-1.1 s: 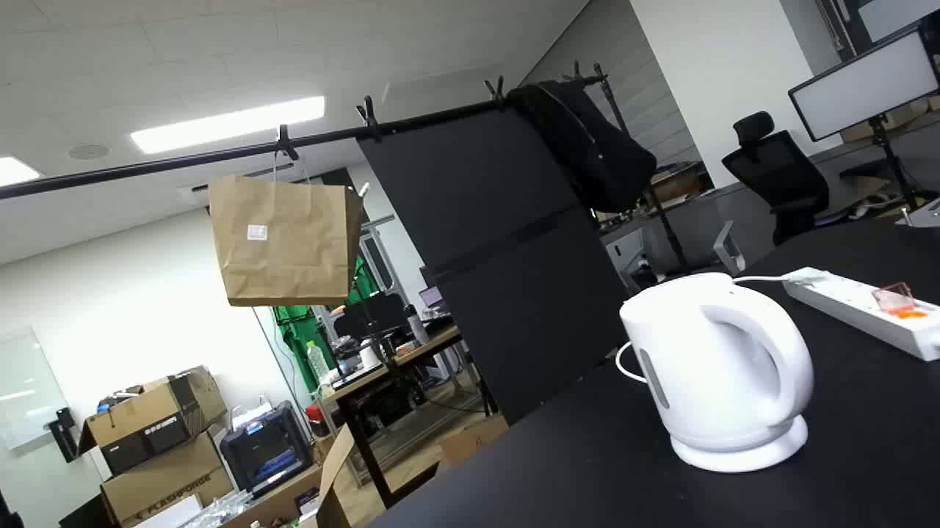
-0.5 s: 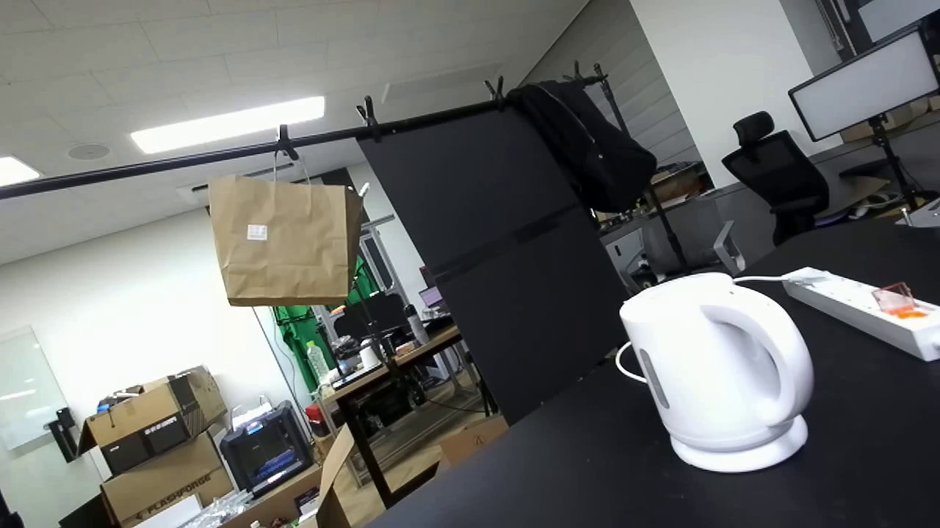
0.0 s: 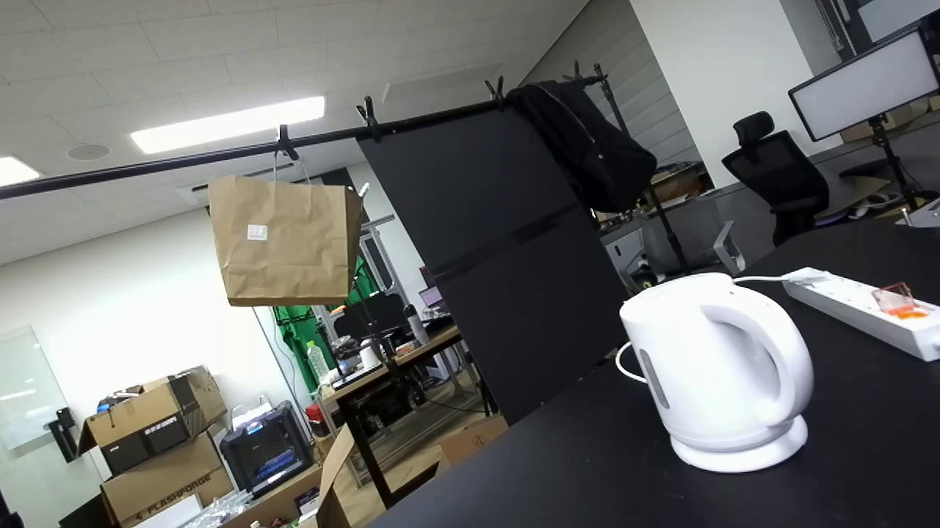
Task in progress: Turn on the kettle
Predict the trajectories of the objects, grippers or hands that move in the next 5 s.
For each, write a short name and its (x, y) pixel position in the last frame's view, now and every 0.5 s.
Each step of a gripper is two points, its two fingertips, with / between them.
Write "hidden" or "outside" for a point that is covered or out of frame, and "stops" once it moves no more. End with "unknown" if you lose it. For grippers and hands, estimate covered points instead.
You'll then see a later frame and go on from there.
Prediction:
gripper: outside outside (809, 116)/(811, 117) (799, 124)/(800, 125) (796, 138)/(796, 138) (764, 220)/(764, 220) (753, 280)/(753, 280) (749, 295)/(749, 295) (750, 296)/(750, 296) (749, 296)/(749, 296) (759, 297)/(759, 298)

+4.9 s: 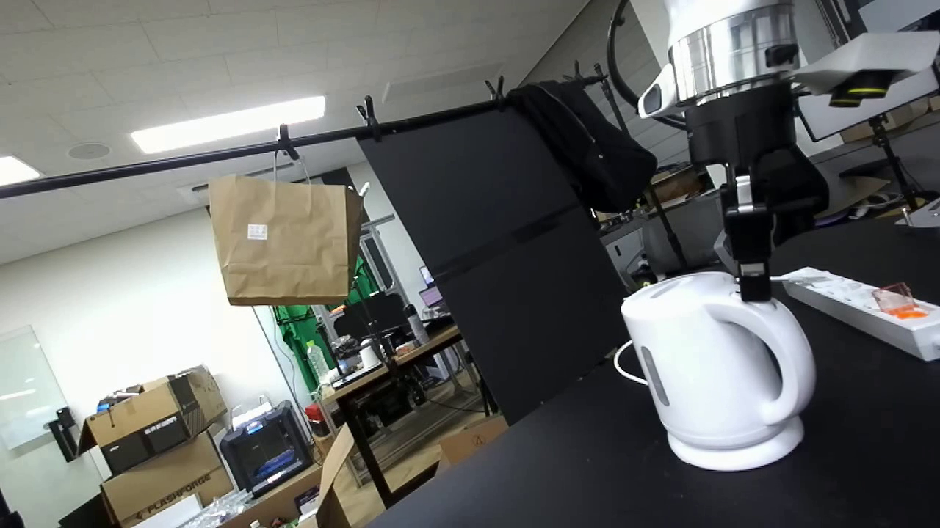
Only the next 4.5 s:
white electric kettle: (720, 370) (715, 371) (699, 370) (681, 368) (662, 367) stops
gripper: (756, 297)/(756, 298) (754, 298)/(754, 298) (725, 299)/(725, 300) (709, 298)/(709, 299) (699, 297)/(699, 298) (691, 300)/(691, 300) (666, 292)/(666, 292) (657, 245)/(657, 245) (690, 218)/(690, 218) (733, 211)/(731, 218)

